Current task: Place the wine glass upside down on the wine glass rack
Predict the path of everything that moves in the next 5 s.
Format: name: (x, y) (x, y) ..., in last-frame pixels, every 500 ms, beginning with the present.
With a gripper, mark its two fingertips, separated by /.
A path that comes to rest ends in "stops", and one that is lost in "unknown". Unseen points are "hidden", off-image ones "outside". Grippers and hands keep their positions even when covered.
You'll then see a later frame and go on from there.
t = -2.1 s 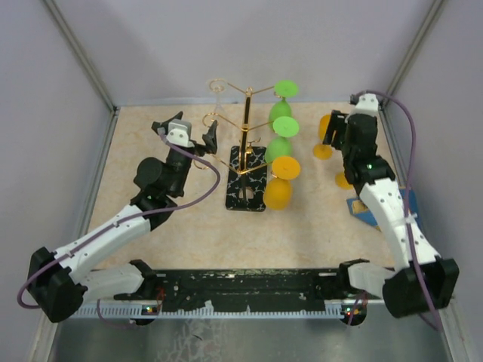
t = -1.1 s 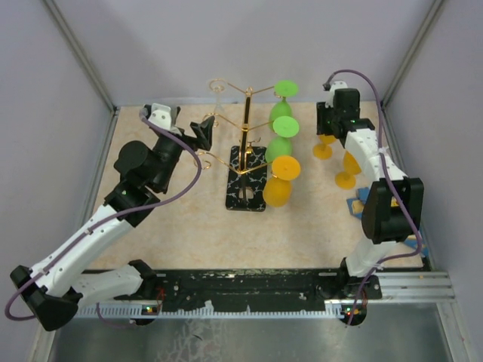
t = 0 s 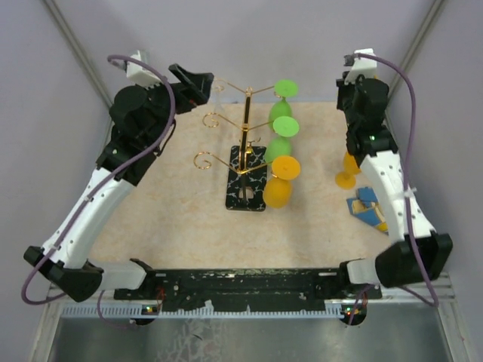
orange plastic wine glass: (366, 87) (289, 71) (250, 85) (236, 88) (217, 95) (209, 101) (203, 112) (200, 113) (201, 112) (189, 106) (160, 99)
robot's left gripper: (186, 83)/(210, 74) (193, 78)/(197, 61) (188, 81)/(184, 62) (191, 95)/(185, 77) (197, 98)/(190, 82) (198, 100)/(191, 83) (196, 98)/(190, 84) (194, 96)/(191, 88) (193, 91)/(193, 91) (181, 69)/(181, 69) (152, 62)/(152, 62)
robot's right gripper: (344, 84)/(345, 84) (280, 83)/(281, 82) (235, 106)/(235, 106) (225, 106)/(225, 106) (205, 117)/(206, 116) (197, 124)/(198, 124) (192, 133)/(193, 133) (190, 139)/(191, 138) (189, 140)/(189, 139) (188, 147)/(209, 132) (210, 136)/(243, 117)

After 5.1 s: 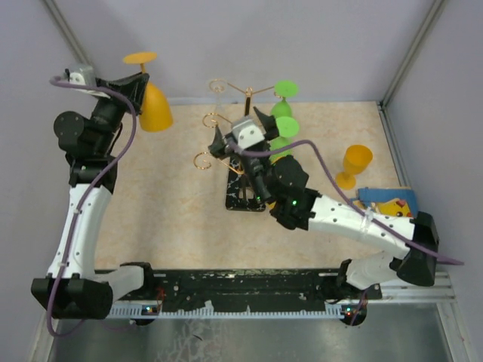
orange plastic wine glass: (152, 97) (160, 133) (187, 143) (197, 144) (207, 145) (214, 144) (222, 143) (207, 139) (209, 144) (218, 144) (218, 143)
robot's left gripper: (145, 73)/(145, 73) (160, 115)/(160, 115) (189, 130)/(189, 130) (203, 137)/(203, 137) (212, 135)/(212, 135) (221, 135)/(221, 135) (224, 131)/(224, 131) (205, 126)/(205, 126) (208, 133)/(208, 133) (214, 133)/(221, 143) (196, 141)/(209, 154)
robot's right gripper: (218, 124)/(253, 107) (260, 116)/(298, 106) (269, 123)/(306, 113) (269, 124)/(307, 114) (270, 125)/(307, 115) (270, 126)/(307, 116) (271, 126)/(308, 116) (270, 126)/(308, 116) (268, 129)/(304, 119) (273, 130)/(308, 121) (288, 123)/(322, 117)

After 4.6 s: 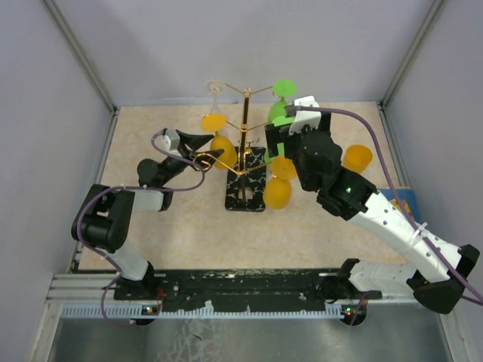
orange plastic wine glass: (354, 164) (354, 164) (353, 165) (351, 167) (349, 169) (348, 128) (309, 87) (264, 86) (221, 98) (201, 101) (188, 102)
robot's left gripper: (213, 136)/(223, 148) (187, 141)/(202, 153) (157, 119)/(176, 120) (150, 114)/(170, 114) (150, 102)/(171, 102) (155, 98)/(172, 91) (161, 101)/(165, 82) (161, 92)/(156, 78) (166, 91)/(161, 79) (171, 94)/(165, 83) (174, 93)/(171, 87)
robot's right gripper: (273, 129)/(308, 121) (300, 117)/(334, 114) (339, 122)/(363, 125) (336, 147)/(358, 150) (338, 157)/(342, 158) (348, 129)/(348, 129) (298, 82)/(299, 82) (238, 97)/(239, 97) (209, 115)/(209, 114) (190, 120)/(190, 119) (180, 122)/(180, 122)

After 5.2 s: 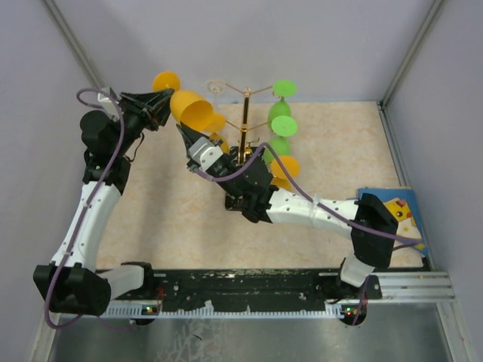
orange plastic wine glass: (186, 103) (183, 105) (188, 108) (181, 101) (178, 121) (193, 164) (214, 199) (219, 199) (221, 196) (222, 192) (221, 181)
robot's left gripper: (176, 96)/(173, 90) (176, 95)/(174, 90) (175, 90)/(175, 90) (165, 77)/(165, 77) (171, 101)/(171, 101) (197, 155)/(197, 155) (219, 191)/(219, 191) (224, 188)/(224, 188) (221, 185)/(221, 185) (225, 187)/(225, 187) (223, 172)/(223, 172)
robot's right gripper: (177, 123)/(178, 123) (174, 127)/(175, 126) (179, 138)/(182, 134) (198, 143)/(218, 125) (234, 129)/(267, 112) (270, 101)/(308, 96) (275, 105)/(312, 101) (276, 103)/(313, 99) (278, 102)/(315, 99) stops

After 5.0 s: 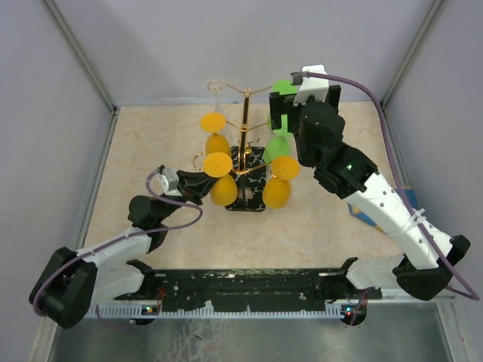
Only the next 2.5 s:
orange plastic wine glass: (221, 180) (205, 176) (206, 179) stops
robot's left gripper: (222, 172)/(222, 172) (201, 162)/(201, 162) (211, 173)/(211, 173) (198, 169)/(212, 182) (175, 167)/(193, 174) (164, 149)/(182, 149)
robot's right gripper: (281, 102)/(318, 98) (283, 103)/(321, 99) (283, 103)/(321, 99) (281, 104)/(319, 99) (281, 104)/(319, 99) (287, 112)/(325, 107)

